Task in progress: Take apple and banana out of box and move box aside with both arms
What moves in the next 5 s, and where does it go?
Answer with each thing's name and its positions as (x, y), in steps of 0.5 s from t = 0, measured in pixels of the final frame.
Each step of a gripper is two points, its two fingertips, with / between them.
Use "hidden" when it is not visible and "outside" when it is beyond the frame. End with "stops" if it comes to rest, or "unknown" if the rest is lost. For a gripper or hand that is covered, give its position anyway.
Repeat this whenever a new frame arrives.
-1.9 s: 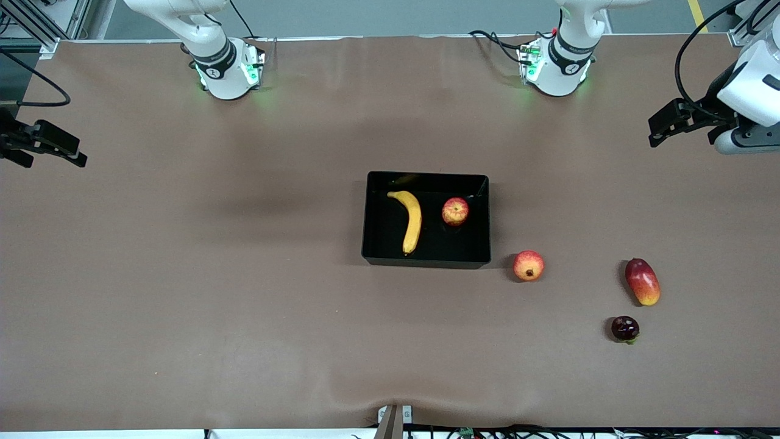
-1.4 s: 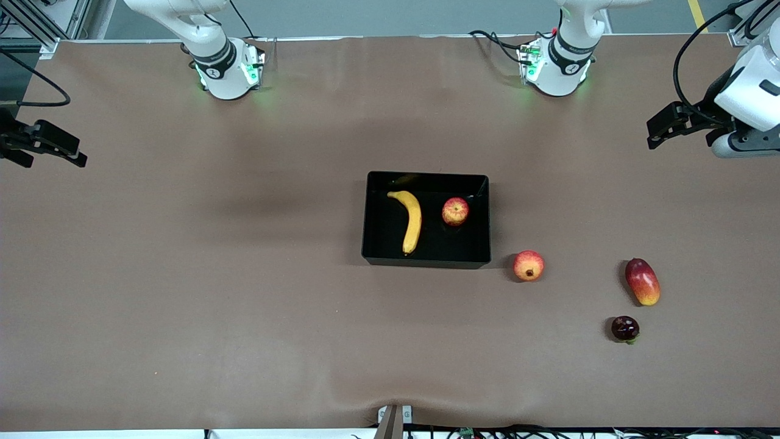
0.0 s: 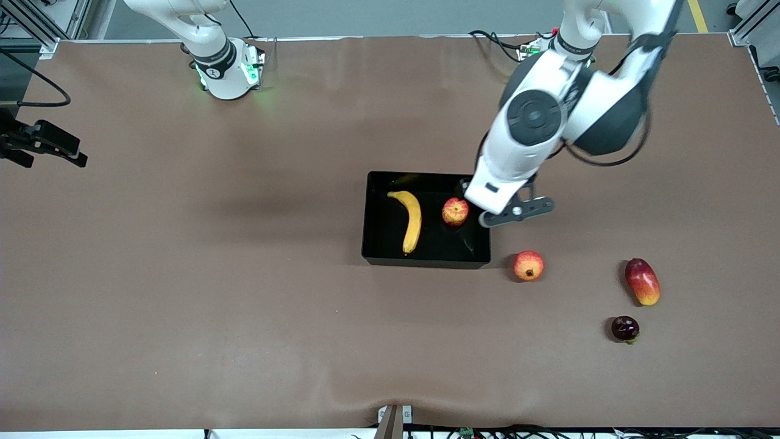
red apple: (455, 211) (455, 211) hidden hidden hidden hidden hidden (533, 227) (586, 232) (600, 247) (601, 253)
robot's left gripper: (469, 197)/(508, 187) (445, 210)/(478, 200) (438, 215)/(469, 205) (439, 215)/(469, 206) (442, 214)/(465, 207) (436, 220)/(460, 213) (462, 220)/(489, 213) (522, 226)/(552, 220) (574, 235)/(603, 229) (589, 250)/(616, 244) (591, 255)/(616, 250)

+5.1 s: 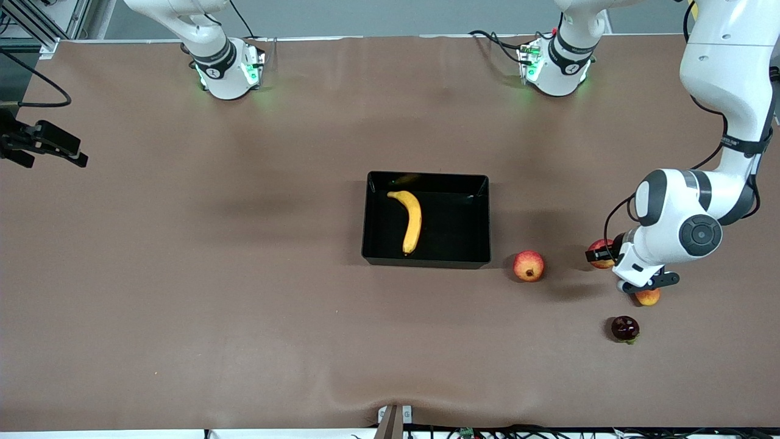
robot's left gripper: (591, 256)/(616, 250) (587, 258)/(611, 253) (582, 262)/(615, 255) (561, 243)/(599, 239) (477, 225)/(514, 223) (413, 224)/(447, 223) (398, 222)/(430, 222) (397, 221)/(421, 220) (403, 222)/(415, 222) (400, 230)/(412, 230) (405, 239)/(418, 239)

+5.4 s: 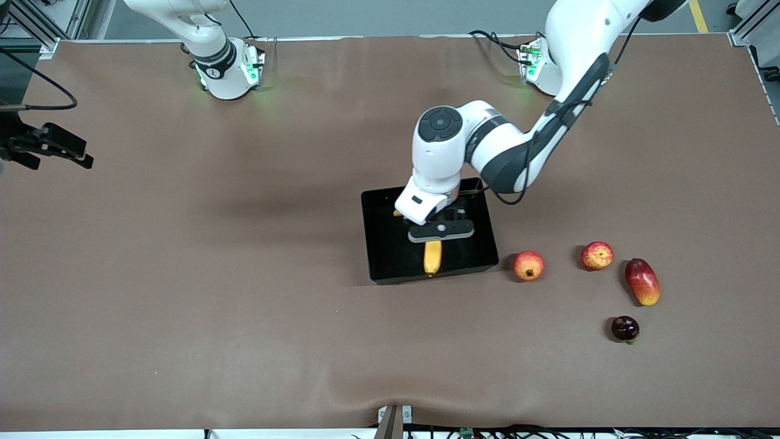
yellow banana: (425, 237) (502, 251) (564, 264) (572, 279) (566, 286) stops
black box: (429, 230) (429, 230) (429, 230) (429, 230) (429, 230) (429, 230) (429, 230) (429, 230) (430, 230) (429, 227) (388, 248)
robot's left gripper: (425, 237)/(439, 236) (504, 253)/(519, 253) (573, 266)/(588, 268) (574, 288)/(588, 291) (561, 291)/(574, 295) (568, 298)/(602, 307) (605, 280)/(652, 288) (637, 249)/(689, 253) (660, 189)/(720, 189) (650, 157)/(710, 158) (658, 142)/(714, 140)
robot's right gripper: (40, 165)/(90, 164) (96, 192)/(143, 187) (176, 230)/(220, 217) (234, 249)/(273, 234) (281, 251)/(316, 235) (317, 249)/(350, 233) (336, 248)/(367, 231) (349, 241)/(379, 227) (366, 230)/(389, 219) (370, 232)/(372, 232) (329, 252)/(331, 252)

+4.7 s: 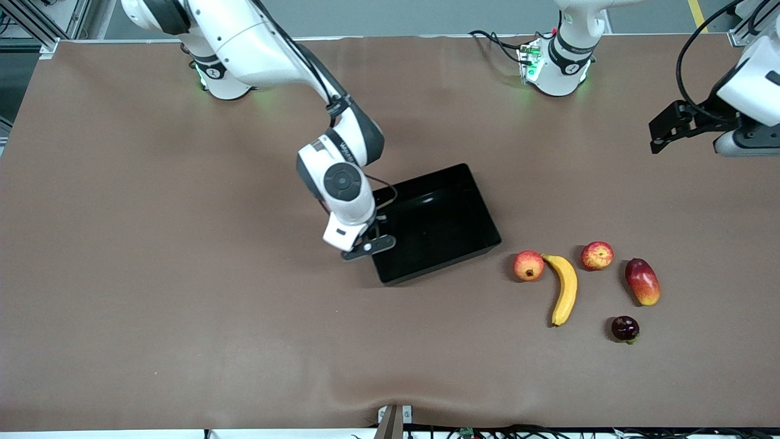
black box: (429, 226) (355, 259) (262, 262) (191, 259) (152, 258) (141, 257) stops
robot's left gripper: (654, 149)/(712, 149) (657, 136)/(713, 134) (657, 136)/(713, 133) (665, 138)/(721, 134) (665, 140)/(721, 137) (665, 141)/(720, 138) (661, 143)/(716, 139) (653, 143)/(708, 138) (651, 145)/(705, 140) stops
robot's right gripper: (364, 236)/(366, 235) (290, 259)/(292, 259) (201, 260)/(202, 260) (135, 251)/(136, 251) (100, 250)/(102, 250) (85, 245)/(96, 245) (67, 263)/(99, 259) (97, 263)/(130, 259) (95, 224)/(133, 224) (81, 183)/(124, 182) (67, 154)/(111, 158)

